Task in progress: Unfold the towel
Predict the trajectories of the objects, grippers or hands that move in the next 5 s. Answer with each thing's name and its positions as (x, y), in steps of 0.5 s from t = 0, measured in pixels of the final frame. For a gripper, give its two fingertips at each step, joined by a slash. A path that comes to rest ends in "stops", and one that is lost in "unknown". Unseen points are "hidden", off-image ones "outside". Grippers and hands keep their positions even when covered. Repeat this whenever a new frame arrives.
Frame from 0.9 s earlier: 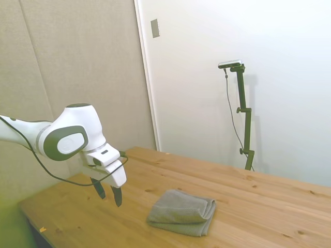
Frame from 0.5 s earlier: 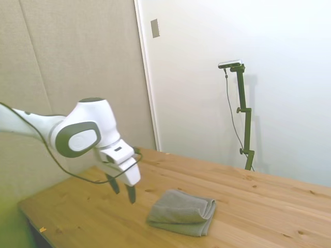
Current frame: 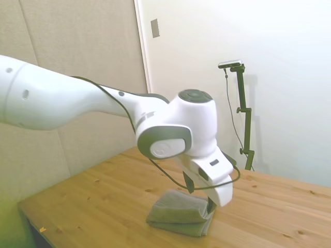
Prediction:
gray towel: (182, 213) (182, 213) (182, 213) (182, 213) (182, 213) (181, 213) (180, 208) (176, 199) (165, 195) (158, 197) (157, 198)
gripper: (211, 212)/(194, 193) (199, 219)/(183, 196) (207, 226)/(191, 203) (202, 226)/(187, 203) (198, 221)/(190, 209) (195, 216)/(193, 213) (182, 188)/(182, 187) (159, 158)/(159, 158) (136, 160)/(136, 160) (124, 166)/(124, 166) (135, 180)/(128, 176)

